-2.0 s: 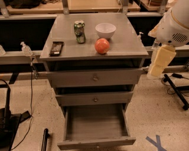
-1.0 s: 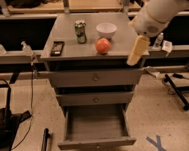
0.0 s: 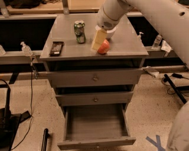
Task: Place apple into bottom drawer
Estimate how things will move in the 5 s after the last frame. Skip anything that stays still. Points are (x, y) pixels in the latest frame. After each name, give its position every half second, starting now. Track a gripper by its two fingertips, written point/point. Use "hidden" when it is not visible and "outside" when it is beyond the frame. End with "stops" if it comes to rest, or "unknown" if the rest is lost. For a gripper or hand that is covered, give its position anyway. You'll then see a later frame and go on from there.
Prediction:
red apple: (102, 46) (102, 46) (102, 46) (101, 47) (98, 49) (99, 47) (102, 40) (101, 37) (103, 38) (105, 63) (107, 83)
robot gripper: (93, 51)/(97, 19) (96, 55)/(101, 24) (99, 59)/(104, 29) (96, 59)/(102, 35) (93, 56)/(98, 42) (94, 55)/(99, 40) (97, 49)/(100, 32) (95, 47)/(98, 28) (97, 48)/(101, 29) (98, 69)/(105, 54) (100, 87)/(109, 75)

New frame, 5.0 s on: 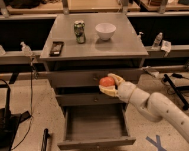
red apple: (107, 83) (112, 83) (114, 87) (118, 93) (123, 99) (125, 107) (123, 119) (120, 125) (119, 126) (114, 123) (111, 123)
robot gripper: (100, 87)/(109, 75) (104, 87)/(113, 75) (107, 91)/(115, 79) (112, 97)/(119, 86) (117, 103)/(122, 92) (120, 111)/(124, 100) (118, 123)/(121, 113) (116, 129)/(118, 119) (115, 130)/(118, 120) (110, 127)/(113, 118) (107, 127)/(110, 117)

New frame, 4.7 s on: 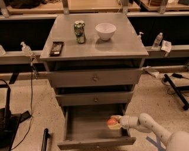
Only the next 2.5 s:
red apple: (112, 122) (110, 123) (108, 123) (107, 124) (108, 127) (109, 131)
robot gripper: (108, 127)/(111, 117) (106, 127)/(109, 118) (104, 127)/(107, 118) (104, 128)/(106, 119) (104, 131)/(108, 117) (104, 134)/(110, 114)

